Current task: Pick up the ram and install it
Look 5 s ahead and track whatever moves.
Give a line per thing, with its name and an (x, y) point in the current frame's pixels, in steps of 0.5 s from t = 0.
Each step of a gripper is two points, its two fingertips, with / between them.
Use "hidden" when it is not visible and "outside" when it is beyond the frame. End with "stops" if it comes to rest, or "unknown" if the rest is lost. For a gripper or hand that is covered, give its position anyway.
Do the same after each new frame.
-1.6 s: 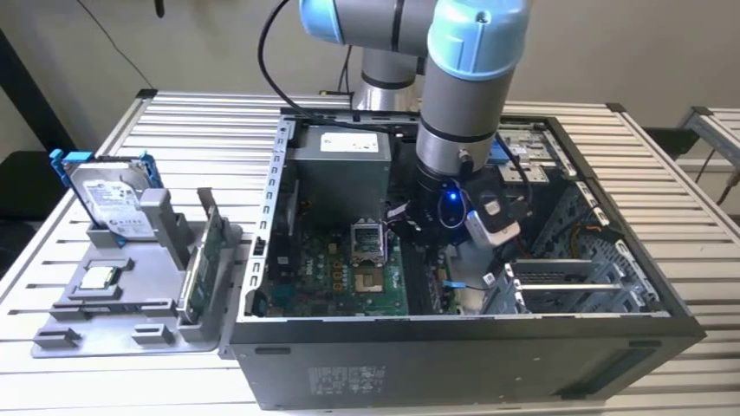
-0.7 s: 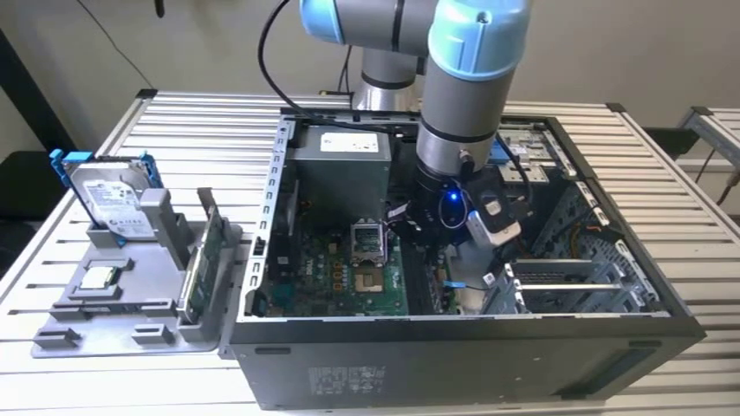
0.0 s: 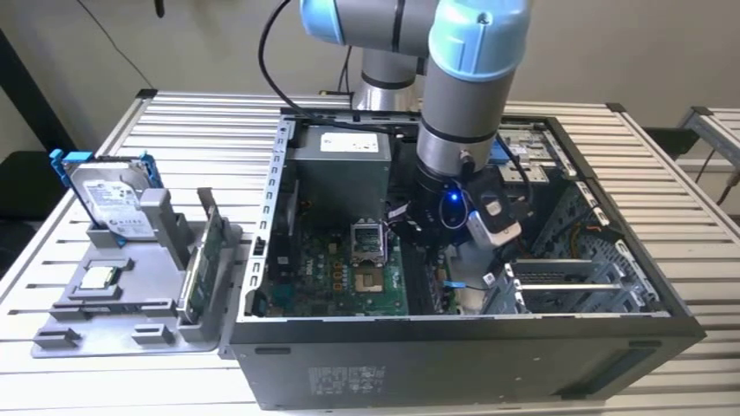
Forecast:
gripper: (431, 260)/(428, 260) (431, 261)/(428, 261) (431, 262)/(428, 262) (431, 263)/(428, 263) (431, 263)/(427, 263) (436, 263)/(423, 263) (438, 256)/(425, 256) (440, 248)/(427, 248) (441, 245)/(427, 246) (435, 246)/(433, 246) (435, 246)/(434, 246)

